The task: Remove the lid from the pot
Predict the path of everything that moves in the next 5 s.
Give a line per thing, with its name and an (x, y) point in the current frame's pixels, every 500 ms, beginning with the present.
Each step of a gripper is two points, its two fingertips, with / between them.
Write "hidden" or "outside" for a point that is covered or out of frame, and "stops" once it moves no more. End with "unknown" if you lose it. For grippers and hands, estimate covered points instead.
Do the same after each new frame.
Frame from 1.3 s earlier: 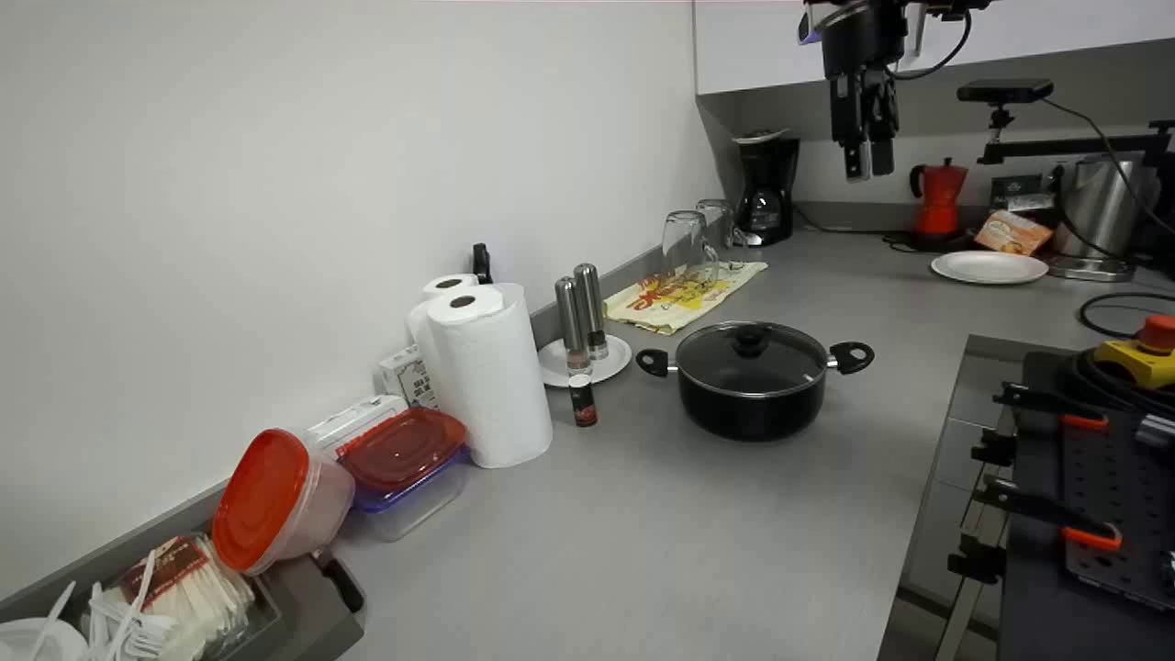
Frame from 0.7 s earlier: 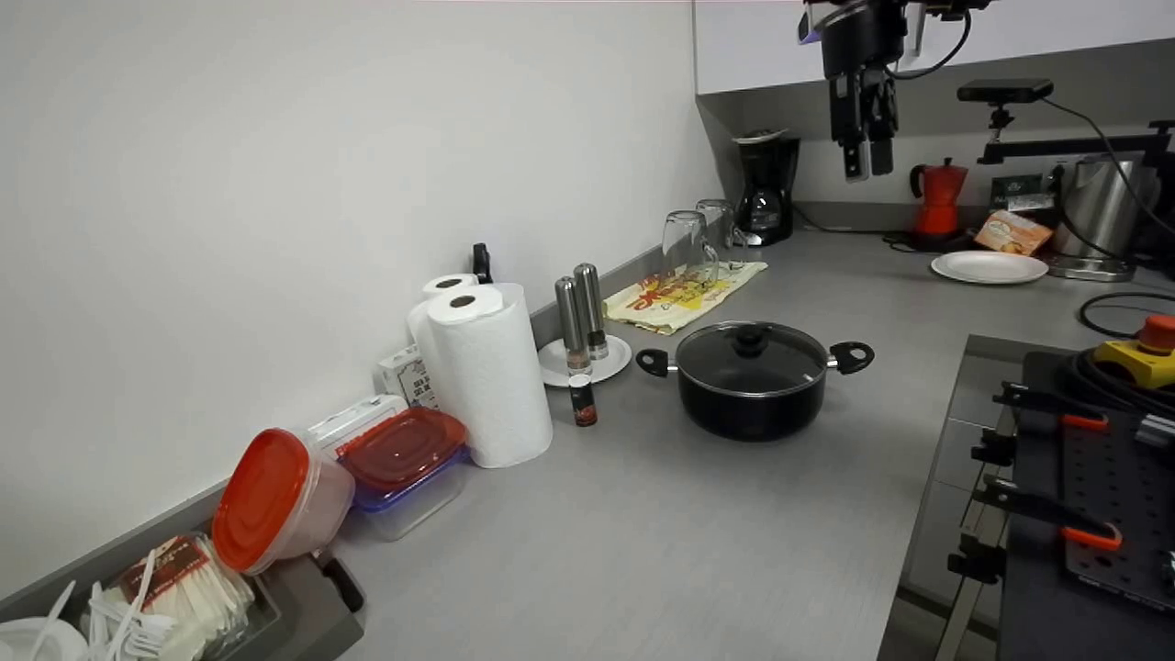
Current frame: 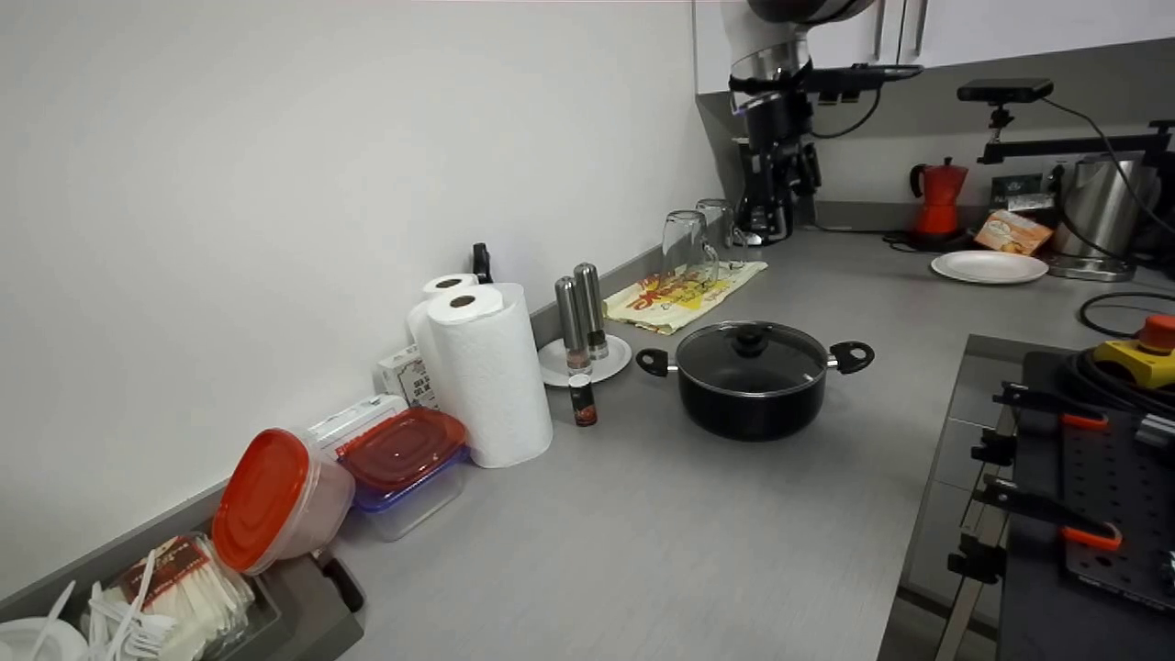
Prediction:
glass pot lid: (751, 358) (751, 358) (751, 358) (751, 358) (751, 358) (751, 358) (751, 358) (751, 357) (753, 354) (753, 353) (736, 328)
gripper: (810, 224)/(781, 239) (791, 273)/(756, 291) (780, 291)/(742, 310) (763, 292)/(723, 311) (782, 316)/(742, 338) (771, 309)/(731, 329) (767, 316)/(727, 335) (766, 335)/(738, 349) (763, 333)/(742, 344) (763, 333)/(742, 344) (745, 306)/(725, 318)

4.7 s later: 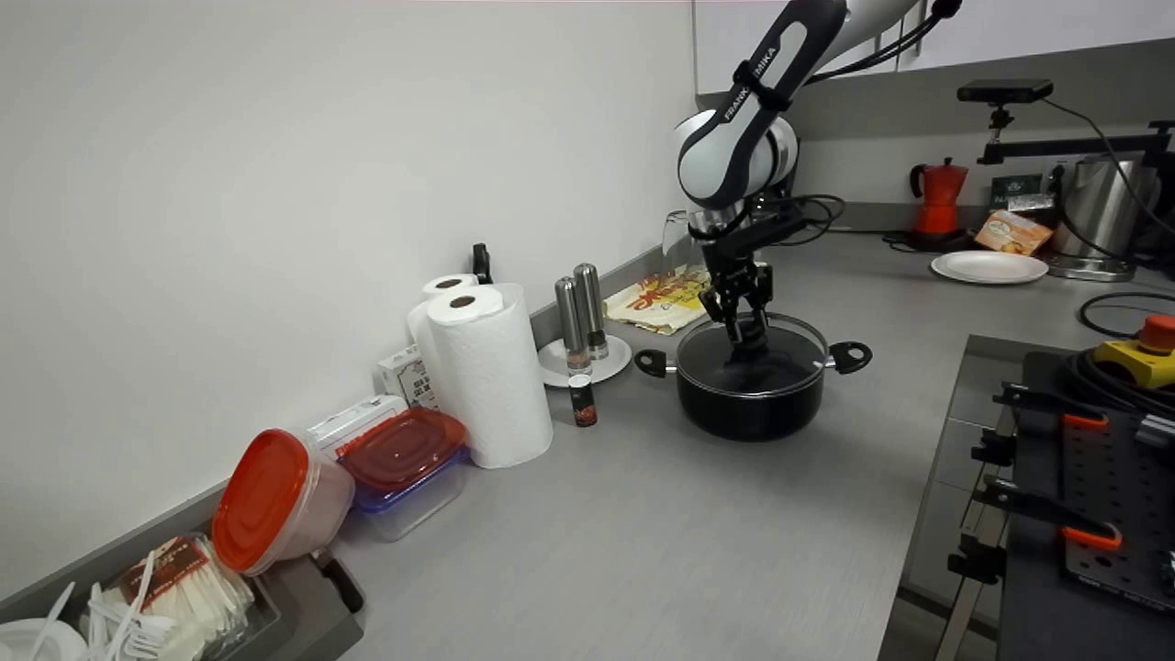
glass pot lid: (753, 353) (727, 316) (674, 354) (619, 397) (564, 441) (617, 542) (611, 570) (593, 556) stops
gripper: (762, 332)/(741, 342) (737, 293)/(717, 305) (694, 286)/(676, 301) (620, 312)/(607, 335) (570, 396)/(561, 424) (611, 498)/(610, 530) (609, 527)/(606, 560) (595, 516)/(583, 545) (599, 507)/(587, 535) (604, 510)/(592, 540) (606, 499)/(588, 545)

